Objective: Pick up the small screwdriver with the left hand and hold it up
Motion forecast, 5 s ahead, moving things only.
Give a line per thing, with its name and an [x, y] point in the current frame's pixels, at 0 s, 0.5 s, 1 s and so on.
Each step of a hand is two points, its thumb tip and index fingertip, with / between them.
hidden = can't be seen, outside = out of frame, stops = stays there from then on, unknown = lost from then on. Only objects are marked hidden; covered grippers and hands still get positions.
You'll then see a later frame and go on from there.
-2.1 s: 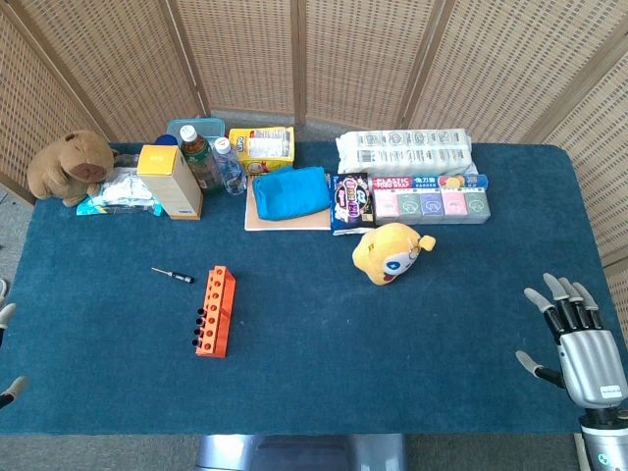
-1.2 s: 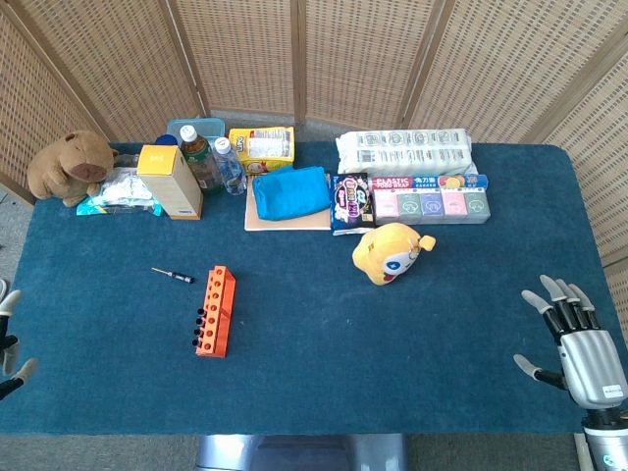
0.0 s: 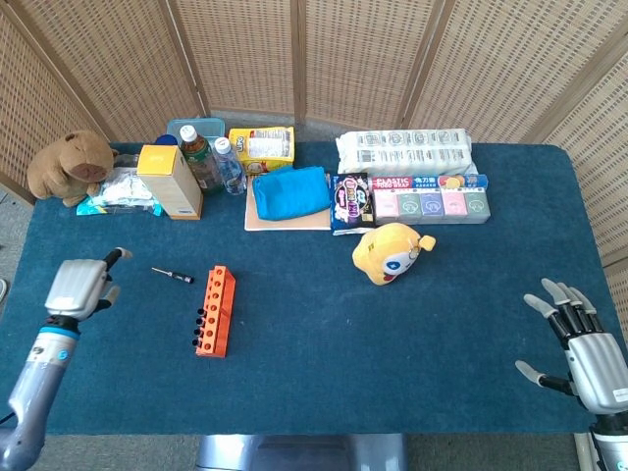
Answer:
small black screwdriver: [175, 275] [175, 275] [175, 275] [175, 275] [175, 275] [175, 275] hidden [179, 268] [164, 270] [156, 287] [165, 297]
left hand: [118, 287]/[130, 255] [156, 284]/[168, 263] [171, 287]/[182, 268] [182, 283]/[192, 268] [185, 282]/[193, 269] [189, 280]/[196, 272] [189, 279]/[194, 274] [187, 282]/[191, 278] [170, 285]/[175, 280] [157, 297]/[162, 289] [163, 303]/[168, 294]
right hand: [516, 362]/[524, 296] [512, 365]/[519, 298] [512, 367]/[518, 299] [512, 367]/[517, 299] [513, 368]/[519, 299] [516, 367]/[522, 299] [517, 367]/[524, 299] [518, 367]/[524, 299] [515, 368]/[522, 300] [509, 369]/[514, 301] [506, 370]/[509, 302]

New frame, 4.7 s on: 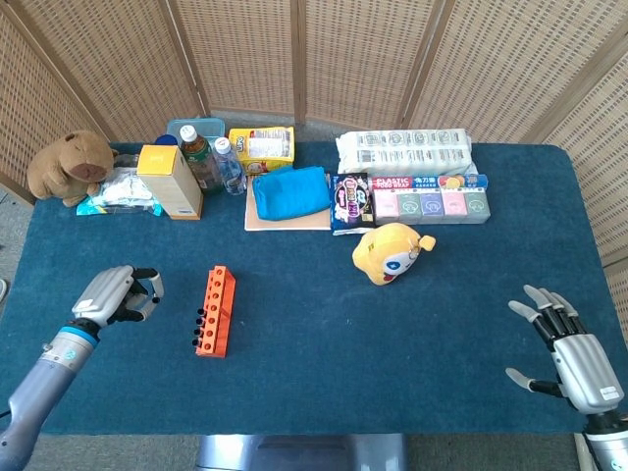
small black screwdriver: [157, 297] [171, 296] [184, 293] [187, 293] [182, 292] [189, 295] [191, 300] [197, 302] [195, 298] stops
left hand: [155, 303]/[161, 294] [168, 303]/[173, 294] [178, 300]/[182, 291] [180, 299]/[182, 289] [176, 298]/[178, 288] [182, 301]/[182, 290] [184, 305]/[184, 295] [190, 307]/[190, 297] [189, 303]/[189, 293] stops

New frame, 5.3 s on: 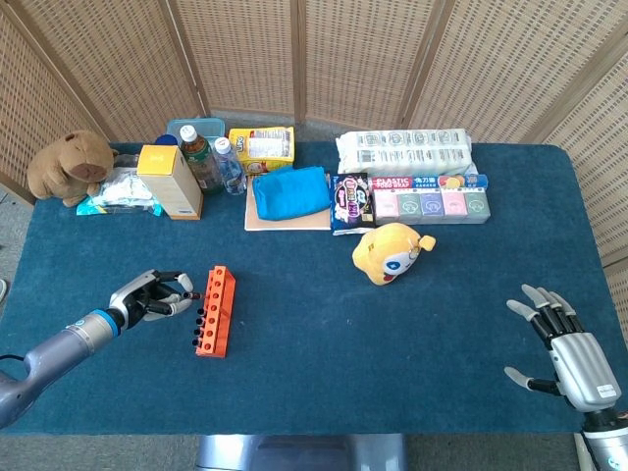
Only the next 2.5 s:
left hand: [190, 300]/[190, 290] [193, 300]/[193, 290] [193, 299]/[197, 281] [191, 296]/[202, 264] [159, 297]/[162, 238] [87, 317]/[75, 234]

